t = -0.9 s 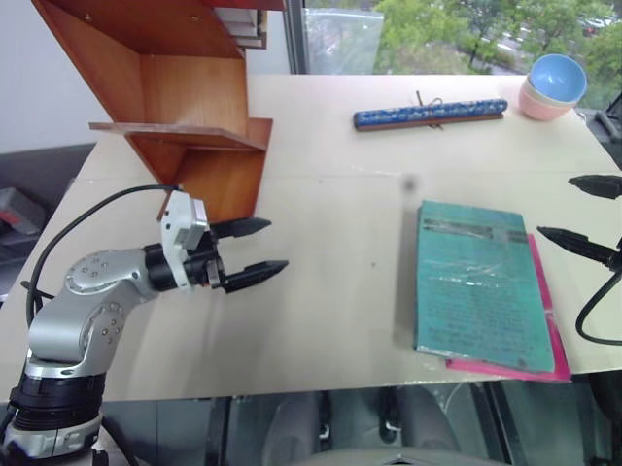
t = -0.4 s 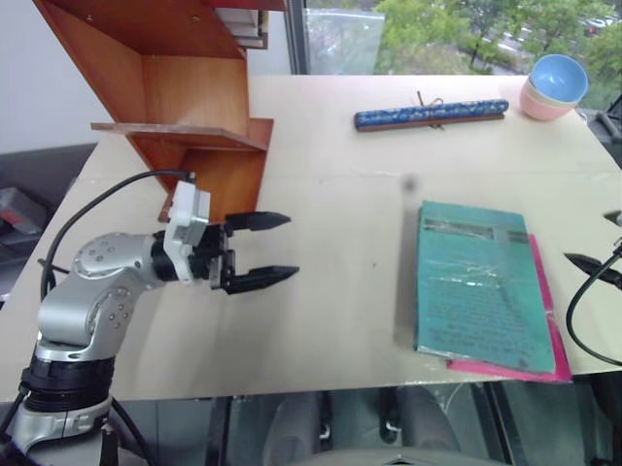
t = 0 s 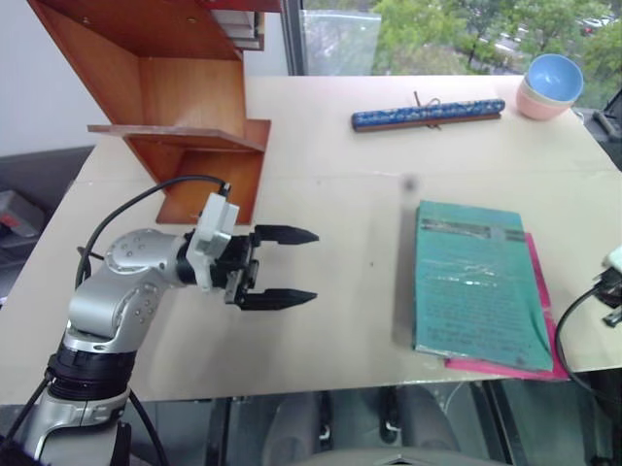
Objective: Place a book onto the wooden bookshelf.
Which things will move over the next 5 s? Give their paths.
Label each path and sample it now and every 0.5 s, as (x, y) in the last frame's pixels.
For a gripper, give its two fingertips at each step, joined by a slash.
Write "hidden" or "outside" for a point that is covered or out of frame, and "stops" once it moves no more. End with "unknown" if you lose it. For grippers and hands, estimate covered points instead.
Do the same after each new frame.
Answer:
teal book: (478, 282) (434, 282) (420, 293) (418, 293) (406, 284) (381, 257) (367, 241) (354, 225) (348, 219) stops
pink book: (496, 301) (467, 309) (457, 312) (455, 311) (448, 307) (441, 300) (425, 281) (409, 262) (403, 254) stops
left gripper: (319, 238)/(317, 295) (314, 244)/(314, 299) (306, 245)/(307, 299) (307, 245)/(308, 298) (302, 247)/(303, 299) (299, 243)/(302, 295) (297, 242)/(301, 293) (294, 241)/(299, 291) (274, 231)/(287, 274) (239, 222)/(253, 263) (262, 223)/(259, 236)
right gripper: (607, 283)/(585, 313) (478, 272)/(480, 283) (483, 264)/(485, 276) (554, 332)/(556, 340) (472, 343)/(474, 350) (449, 326)/(451, 331) (447, 325)/(448, 330) (445, 324)/(446, 329) (474, 253)/(458, 283) (484, 214)/(455, 263) (457, 209)/(430, 267)

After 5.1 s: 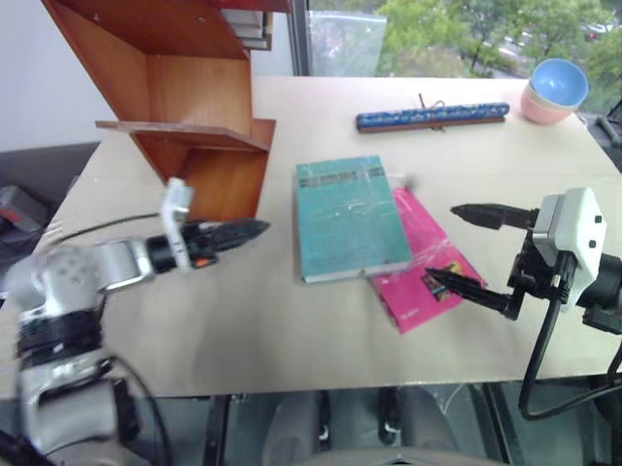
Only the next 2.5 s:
teal book: (348, 219) (348, 219) (358, 217) (367, 154) (410, 59) (229, 103)
left gripper: (269, 223)/(262, 230) (309, 201)/(305, 231) (330, 211)/(325, 224) (332, 165)/(328, 173) (342, 76)/(334, 67) (245, 112)/(240, 103)
right gripper: (450, 209)/(425, 269) (449, 203)/(419, 264) (452, 207)/(421, 267) (464, 200)/(430, 256) (481, 184)/(445, 236) (462, 158)/(429, 213)

